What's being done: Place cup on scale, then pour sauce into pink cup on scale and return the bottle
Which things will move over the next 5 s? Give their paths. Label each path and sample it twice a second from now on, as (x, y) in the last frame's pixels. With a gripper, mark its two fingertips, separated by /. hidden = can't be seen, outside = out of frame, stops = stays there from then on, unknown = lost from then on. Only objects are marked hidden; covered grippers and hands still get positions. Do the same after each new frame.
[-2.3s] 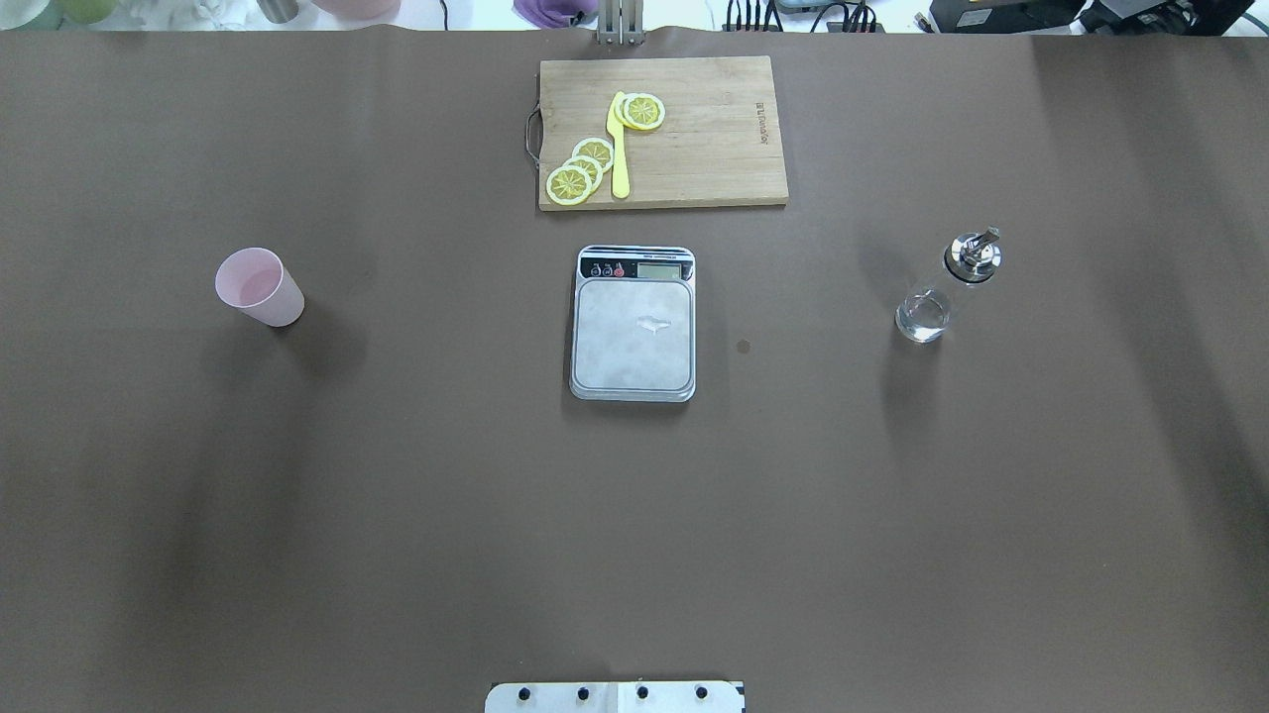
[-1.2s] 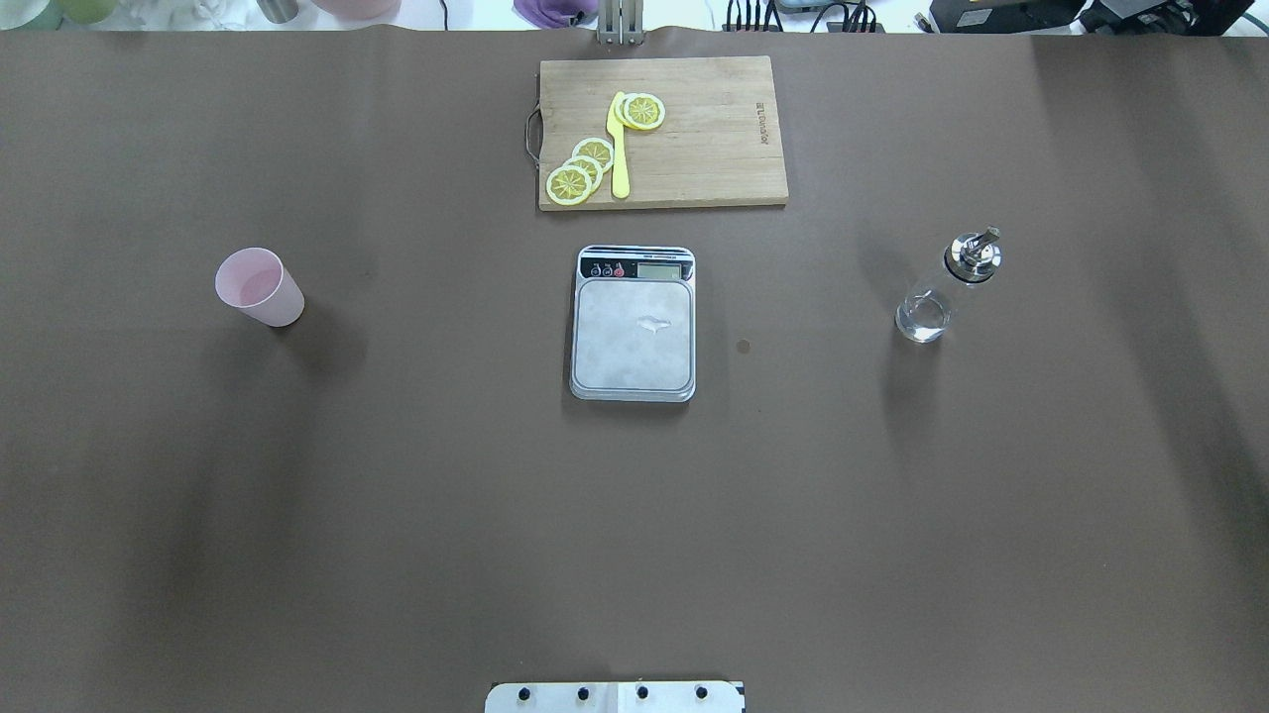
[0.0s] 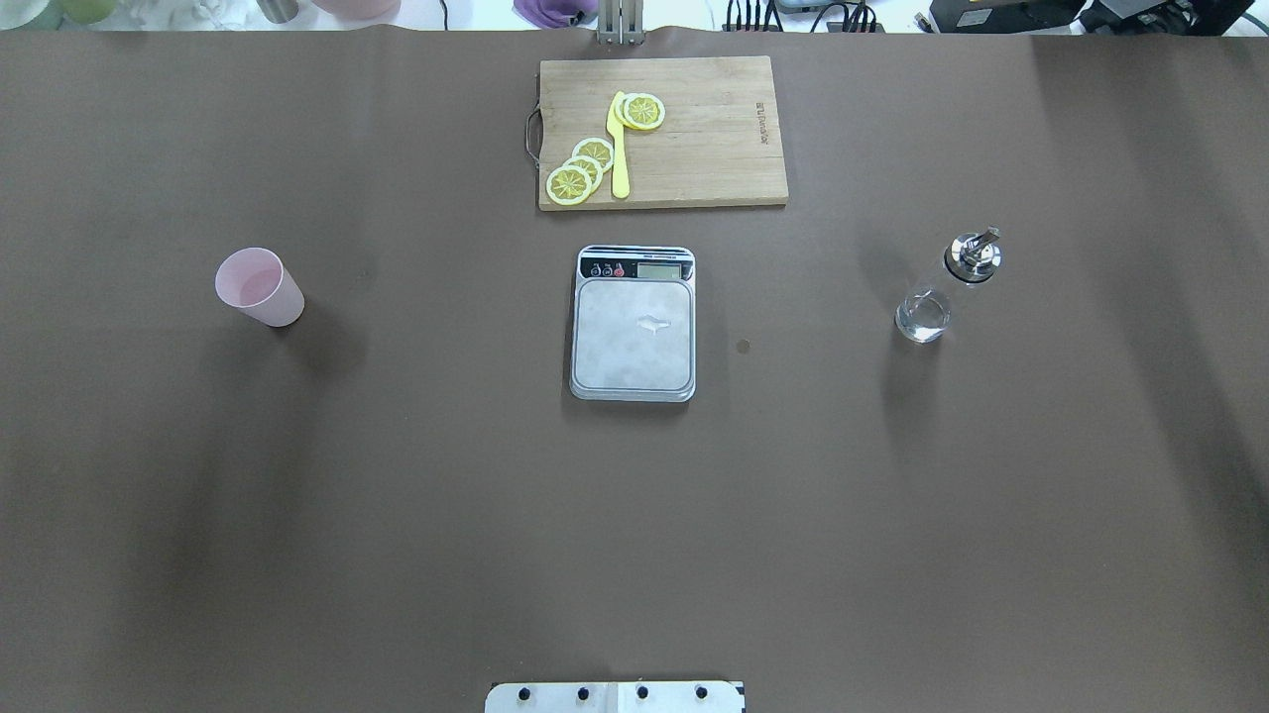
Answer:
robot's left gripper: outside outside outside outside outside outside (24, 238)/(106, 213) (137, 275)/(214, 255) (169, 287)/(240, 270) (191, 294)/(248, 281) (205, 295)/(245, 286)

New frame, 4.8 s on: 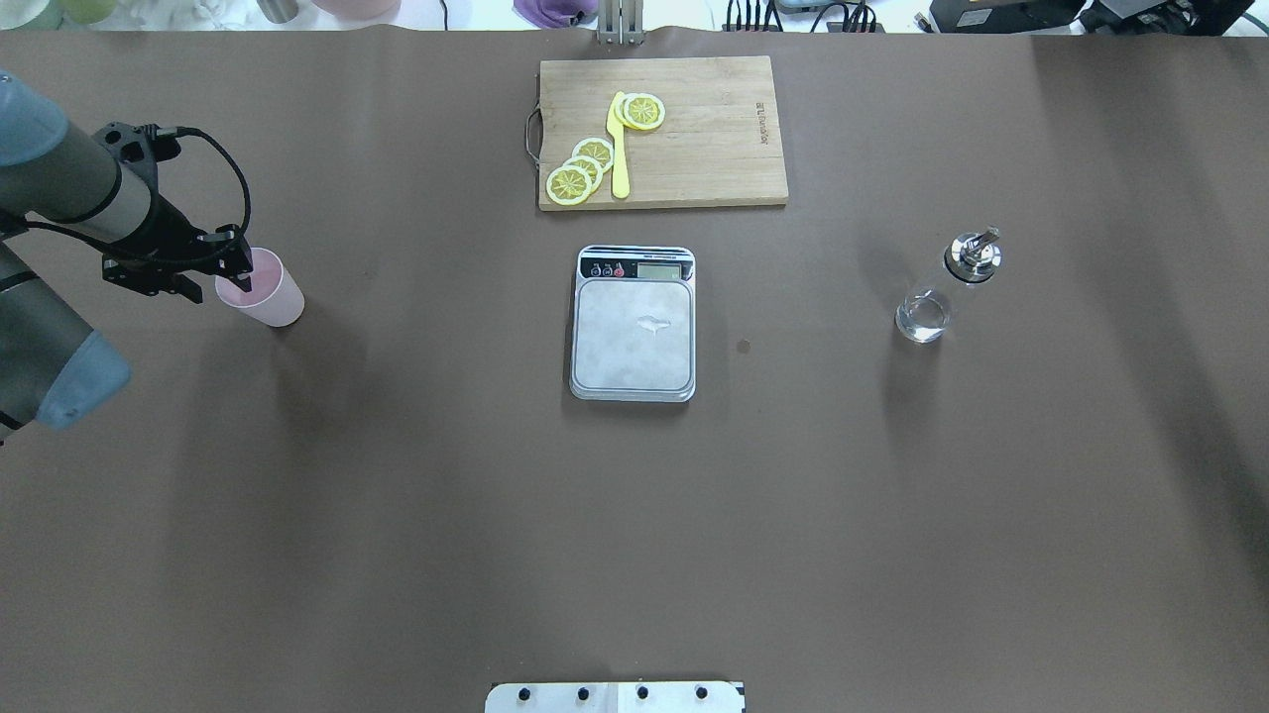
pink plastic cup: (260, 287) (262, 287) (260, 274) (313, 222) (420, 221) (543, 242) (608, 273) (626, 303) (630, 310) stops
robot's left gripper: (200, 294)/(246, 284) (217, 293)/(240, 287) (227, 284)/(229, 284) (267, 225)/(269, 225) (388, 202)/(390, 201) (514, 252)/(516, 251) (581, 280)/(582, 279) (594, 313)/(595, 312) (599, 318)/(600, 317) (603, 322)/(605, 321) (594, 332)/(623, 311)

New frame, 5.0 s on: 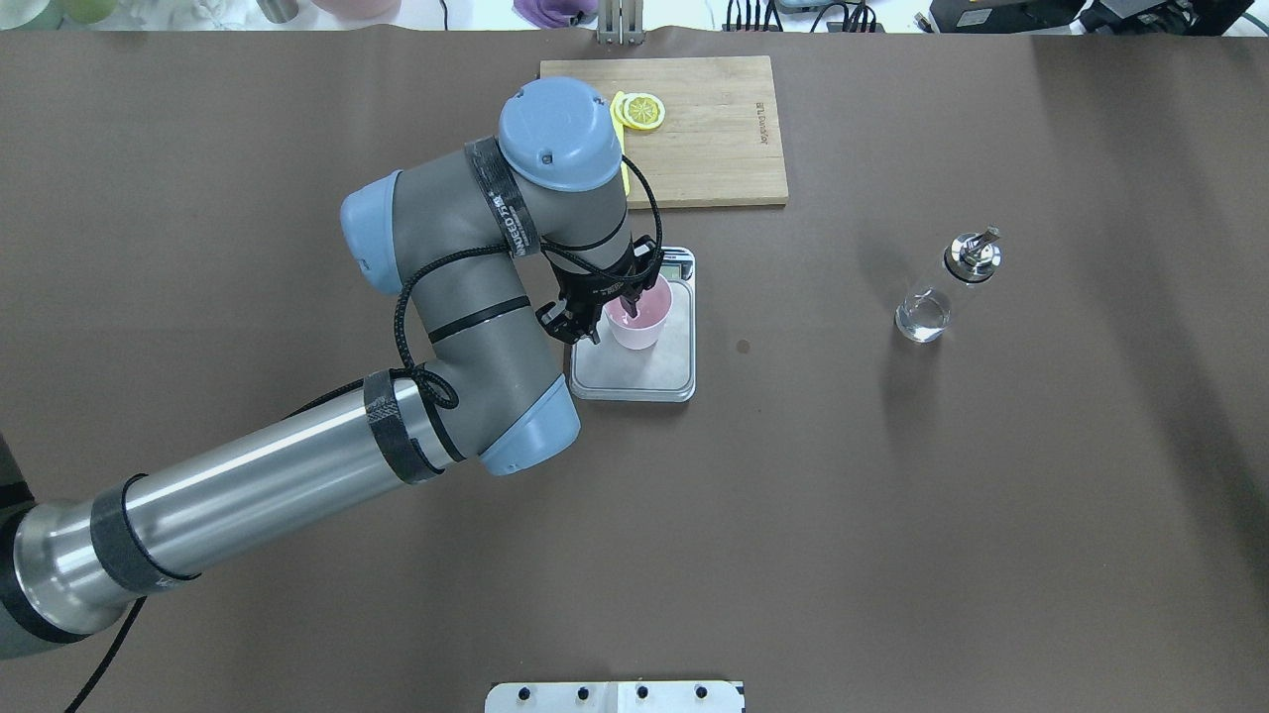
robot's left gripper: (593, 332)/(624, 310) (570, 328)/(634, 283) (500, 257)/(576, 213) (383, 144)/(468, 104) (241, 158)/(326, 131) (215, 154)/(302, 133) (216, 144)/(305, 123) stops
robot's right gripper: outside outside outside (1266, 211)/outside (1144, 202)/(1213, 196) (1088, 206)/(1162, 192) (1063, 281)/(1144, 274) (1047, 335)/(1122, 320) (998, 342)/(1069, 320) (970, 333)/(1036, 306) (947, 326)/(1013, 299)

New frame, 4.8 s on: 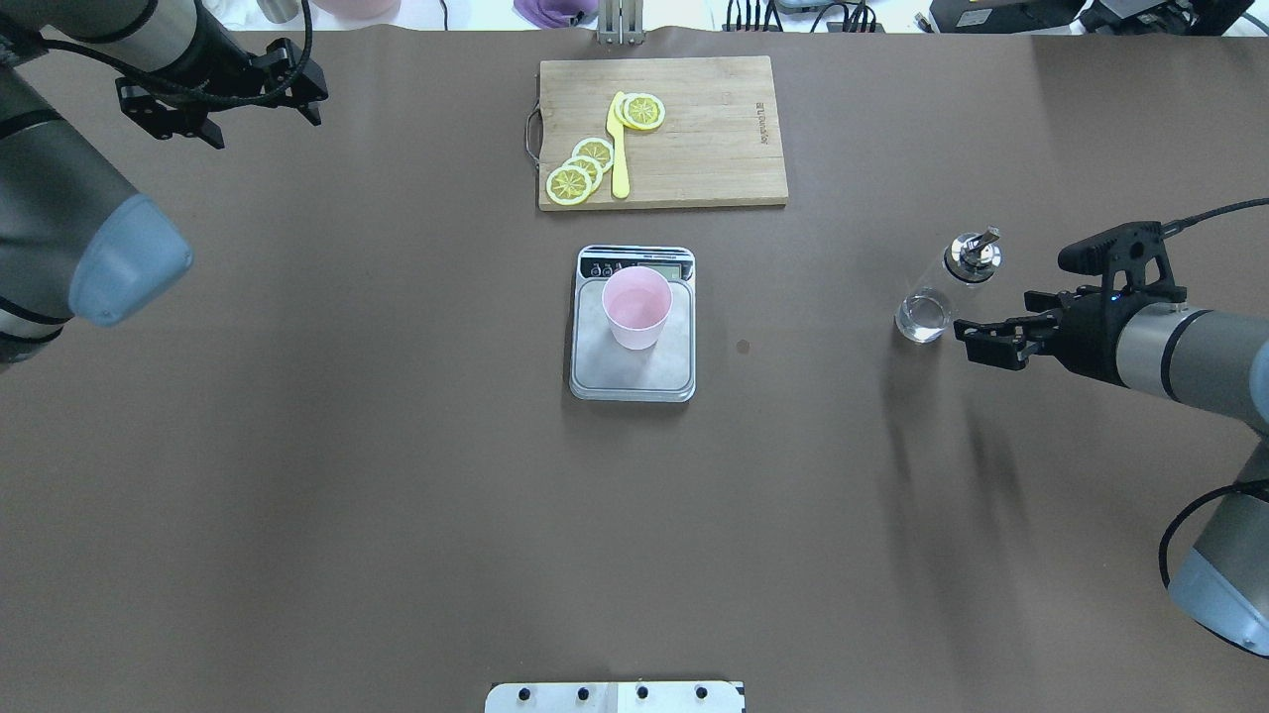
robot's right gripper: (956, 328)/(1021, 301) (939, 326)/(1005, 298) (921, 323)/(982, 296) (913, 317)/(974, 289) (896, 322)/(956, 293) stops

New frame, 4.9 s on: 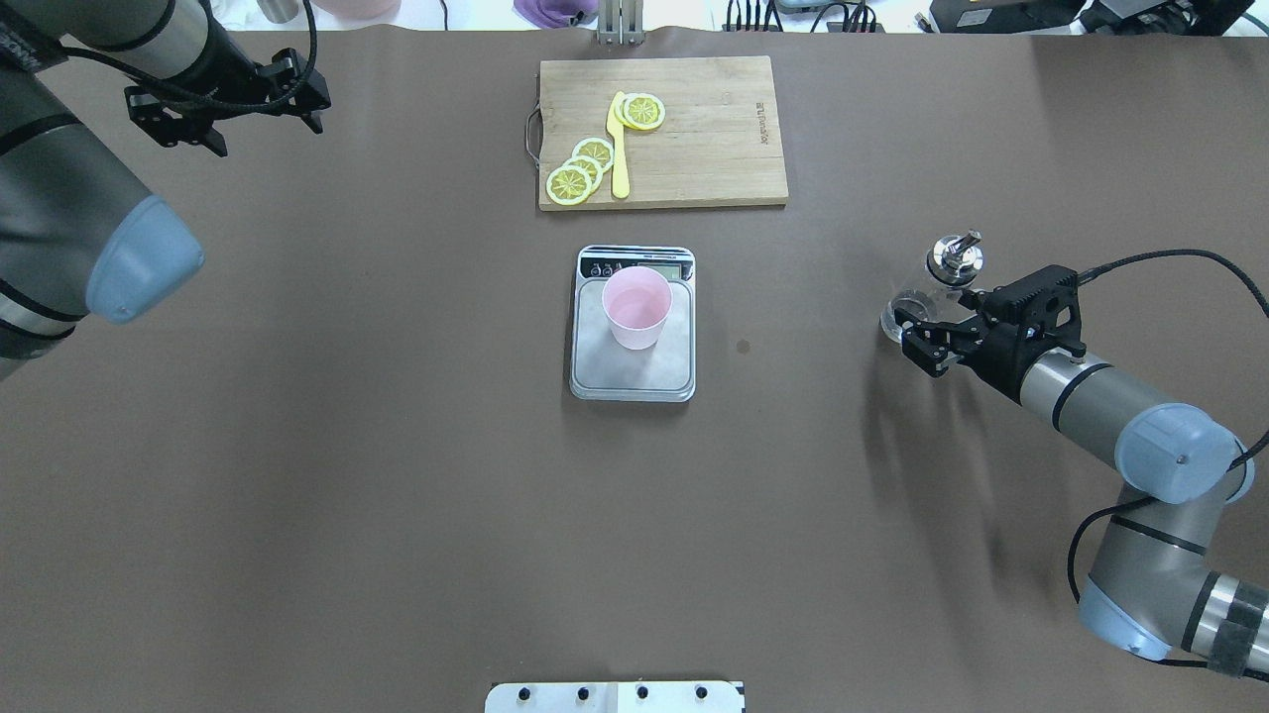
clear glass bottle with metal spout: (930, 287) (927, 287) (924, 287) (931, 259) (939, 224) (929, 206) (874, 204) (813, 204) (836, 210) (854, 218) (835, 225)
robot's right gripper: (897, 313)/(947, 289) (888, 308)/(938, 285) (884, 304)/(933, 282) (896, 287)/(939, 267) (905, 247)/(952, 227) (906, 221)/(961, 200) (861, 223)/(917, 198) (795, 225)/(848, 191) (841, 218)/(889, 175) (858, 234)/(900, 191) (838, 245)/(871, 201)

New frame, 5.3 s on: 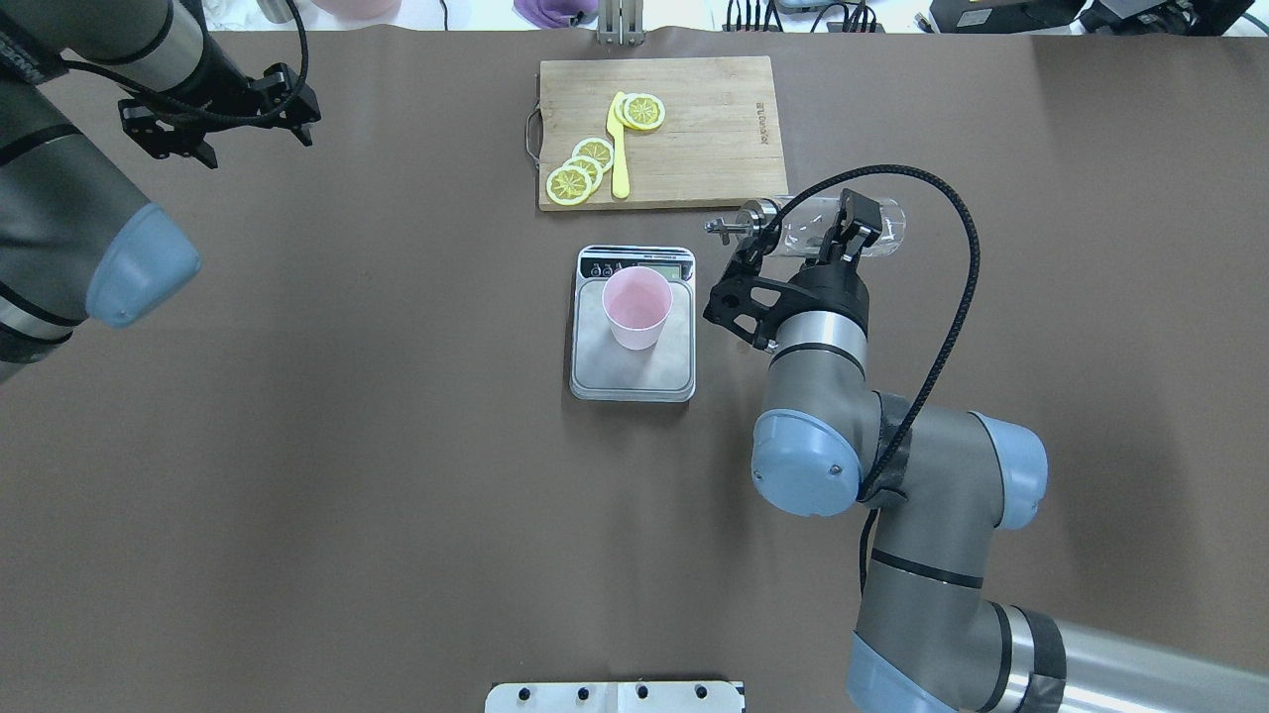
clear glass bottle with metal spout: (819, 226) (804, 231) (795, 238) (779, 238) (772, 239) (773, 234) (771, 234) (769, 234) (768, 234) (780, 241) (797, 246)
robot's right gripper: (819, 242)/(848, 198) (810, 242)/(833, 199) (805, 248)/(822, 209) (793, 244)/(804, 206) (789, 243)/(794, 206) (792, 239)/(792, 202) (794, 236)/(789, 199) (791, 234)/(788, 197) (783, 241)/(794, 202) (782, 251)/(809, 215) (817, 240)/(857, 206)

